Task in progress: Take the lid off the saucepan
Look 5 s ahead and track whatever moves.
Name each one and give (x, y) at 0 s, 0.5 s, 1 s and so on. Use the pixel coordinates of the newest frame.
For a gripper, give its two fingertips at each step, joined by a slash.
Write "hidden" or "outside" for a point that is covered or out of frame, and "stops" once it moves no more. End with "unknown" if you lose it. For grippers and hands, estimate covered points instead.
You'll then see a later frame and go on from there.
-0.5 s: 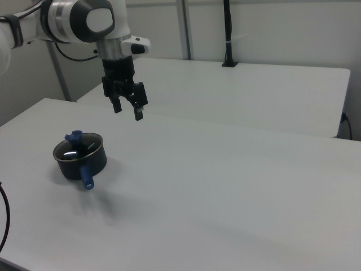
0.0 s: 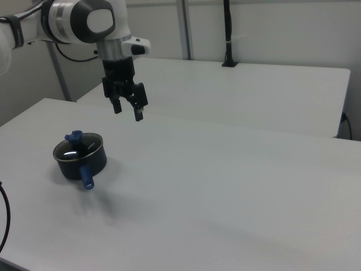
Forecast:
glass lid with blue knob: (78, 146) (78, 146) (78, 146) (78, 146) (77, 146) (77, 146) (77, 146) (76, 146) (89, 144) (112, 141) (132, 144)
gripper: (140, 120)/(120, 113) (134, 119)/(114, 113) (110, 115)/(90, 109) (90, 126)/(71, 122) (80, 137)/(61, 134) (81, 138)/(66, 136) (83, 137)/(66, 134) (81, 139)/(69, 137) (83, 135)/(71, 133) (98, 124)/(86, 122) (149, 134)/(137, 130)

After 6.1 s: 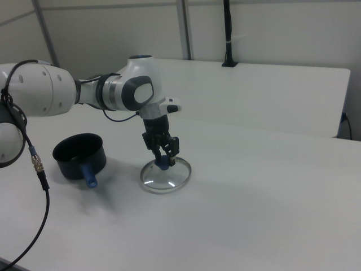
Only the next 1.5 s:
gripper: (173, 165)/(161, 162) (174, 165)/(159, 161) (175, 157)/(157, 152) (160, 135)/(141, 130)

